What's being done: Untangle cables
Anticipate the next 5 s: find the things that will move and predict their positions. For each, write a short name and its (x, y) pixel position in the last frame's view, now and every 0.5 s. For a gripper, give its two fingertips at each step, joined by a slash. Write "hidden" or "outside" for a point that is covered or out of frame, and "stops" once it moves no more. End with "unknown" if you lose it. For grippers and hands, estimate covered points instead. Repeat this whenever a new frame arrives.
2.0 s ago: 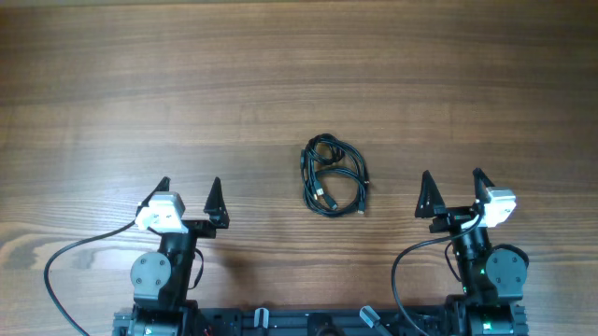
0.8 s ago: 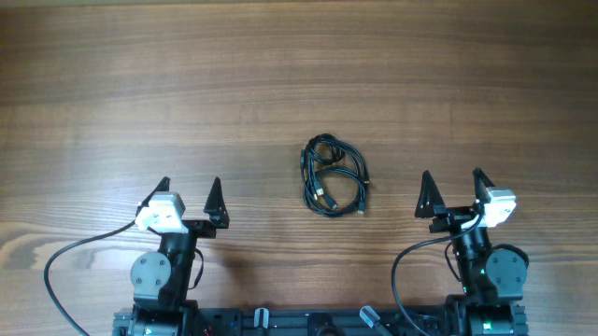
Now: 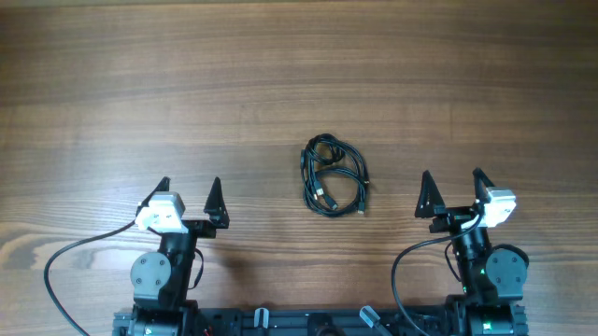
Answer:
robot's left gripper: (168, 178)/(216, 178) (168, 178)/(216, 178) (165, 173)/(214, 174) (160, 158)/(213, 165) (188, 120)/(237, 122) (272, 145)/(314, 156) (293, 149)/(333, 163) (285, 134)/(328, 146) (291, 138)/(329, 154) (302, 144)/(317, 152) (307, 153)/(308, 153)

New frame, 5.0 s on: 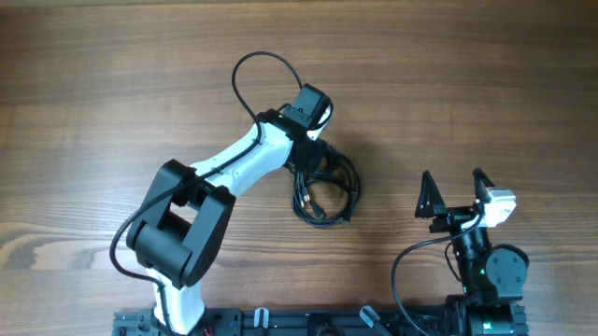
tangled black cables: (325, 183) (325, 150) (327, 123) (346, 112) (359, 111) (347, 113) (339, 128) (349, 146) (359, 160) (363, 162) (360, 166)
robot's left gripper: (307, 153)/(308, 153) (307, 133)/(308, 134) (286, 97)/(288, 97) (292, 89)/(293, 89) (319, 75)/(320, 75) (303, 72)/(304, 72) (293, 94)/(294, 94) (303, 104)/(304, 104) (320, 117)/(320, 117) (328, 123)/(328, 123) (317, 110)/(318, 110)
robot's right gripper: (427, 172)/(474, 170) (427, 172)/(474, 170) (427, 172)/(474, 170) (427, 172)/(474, 170) (421, 177)/(464, 172) (438, 200)/(488, 186) (420, 215)/(469, 187) (403, 236)/(440, 200) (405, 234)/(426, 213) (414, 225)/(415, 224) (423, 218)/(423, 218)

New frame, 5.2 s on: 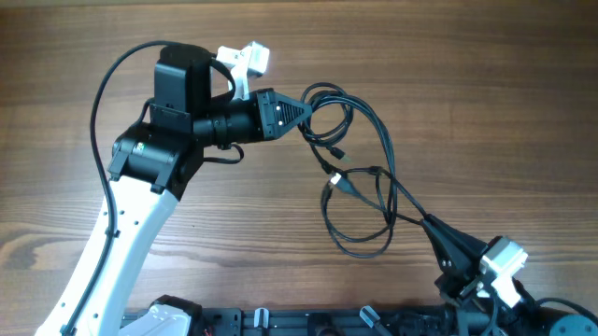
tangled black cables: (357, 168) (355, 171) (357, 169) (360, 165) (355, 166) (355, 170) (351, 181) (340, 183) (326, 131) (349, 120) (357, 115)
robot's left gripper: (306, 110)/(307, 109) (300, 113)/(301, 112) (276, 123)/(277, 123) (296, 121)/(297, 121) (308, 127)/(309, 127) (310, 127)/(311, 128) (303, 157)/(303, 157) (293, 140)/(294, 141) (276, 92)/(276, 92) (311, 88)/(312, 88) (317, 88)/(318, 88)
robot's right gripper: (425, 216)/(425, 216) (428, 212)/(429, 212) (471, 193)/(472, 192) (458, 177)/(458, 177) (435, 163)/(435, 163) (416, 166)/(416, 166) (445, 144)/(446, 144) (438, 152)/(448, 145) (400, 177)/(449, 140) (411, 148)/(425, 155) (403, 147)/(403, 147)

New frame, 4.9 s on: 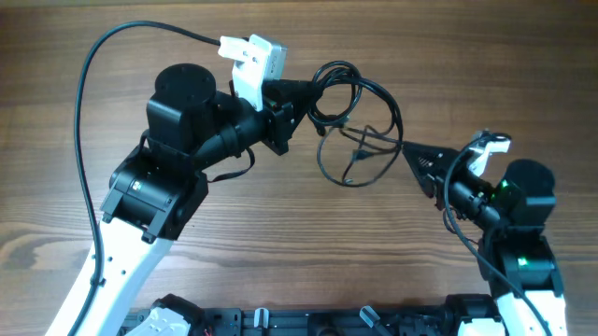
tangled black cables: (356, 120) (361, 92) (351, 95) (345, 101) (339, 101) (352, 106) (348, 91) (327, 74) (324, 73) (327, 77) (298, 78)
robot's left gripper: (317, 88)/(318, 88) (310, 57)/(310, 58) (302, 59)/(302, 59) (299, 72)/(300, 72) (282, 65)/(283, 65) (310, 76)/(311, 77) (309, 62)/(309, 62) (275, 43)/(276, 43) (271, 45)/(272, 45) (278, 51)/(278, 51) (226, 45)/(226, 45)
robot's right gripper: (406, 146)/(406, 148) (393, 156)/(393, 157) (389, 130)/(393, 152) (379, 140)/(403, 123) (382, 133)/(399, 121) (385, 125)/(395, 125) (370, 131)/(381, 135) (372, 133)/(379, 134) (370, 133)/(384, 129) (375, 131)/(382, 126) (374, 136)/(375, 136)

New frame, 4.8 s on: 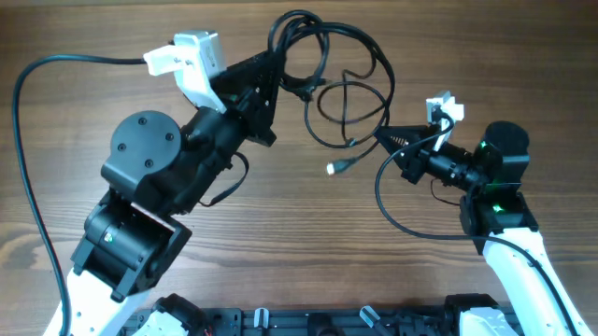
tangled black cables: (332, 81) (248, 73) (234, 77) (238, 95) (304, 137) (338, 155) (345, 157) (352, 159) (365, 143) (368, 143) (367, 149)
robot's left gripper: (278, 53)/(278, 53) (149, 47)/(149, 47) (135, 49)/(135, 49) (184, 68)/(185, 67) (306, 99)/(307, 99) (320, 131)/(321, 131) (318, 114)/(335, 133) (285, 126)/(333, 139) (319, 126)/(352, 106) (343, 122)/(366, 98) (361, 118)/(382, 96)
robot's right gripper: (377, 131)/(377, 130) (376, 150)/(376, 150) (397, 165)/(397, 165) (374, 125)/(388, 129) (368, 137)/(374, 123) (362, 160)/(372, 124) (348, 169)/(348, 169) (354, 136)/(354, 136) (372, 109)/(372, 109) (378, 113)/(378, 113) (376, 127)/(376, 127)

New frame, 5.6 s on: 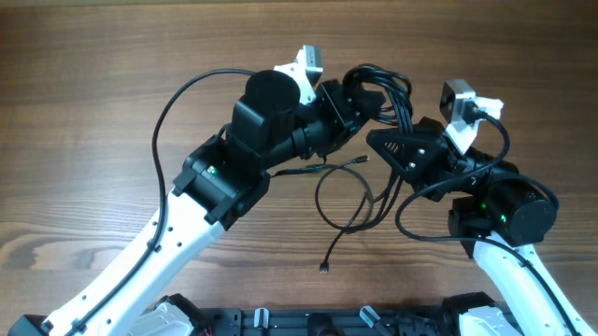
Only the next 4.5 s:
tangled black cables: (366, 156) (355, 146) (295, 155) (286, 165) (288, 163) (290, 155) (289, 145) (289, 134) (296, 150) (302, 163)
robot's left gripper: (380, 100)/(382, 99) (353, 95)/(354, 95) (280, 111)/(281, 111) (264, 109)/(265, 109) (272, 98)/(273, 98) (304, 118)/(304, 118) (298, 123)/(299, 123) (255, 101)/(255, 101) (276, 117)/(276, 117) (291, 126)/(291, 126)
robot's right gripper: (370, 138)/(370, 137) (364, 147)/(359, 135) (351, 137)/(356, 118) (350, 121)/(371, 99) (344, 147)/(379, 95) (316, 159)/(352, 115) (330, 128)/(331, 126) (391, 139)/(392, 139) (309, 142)/(316, 136) (305, 146)/(305, 146)

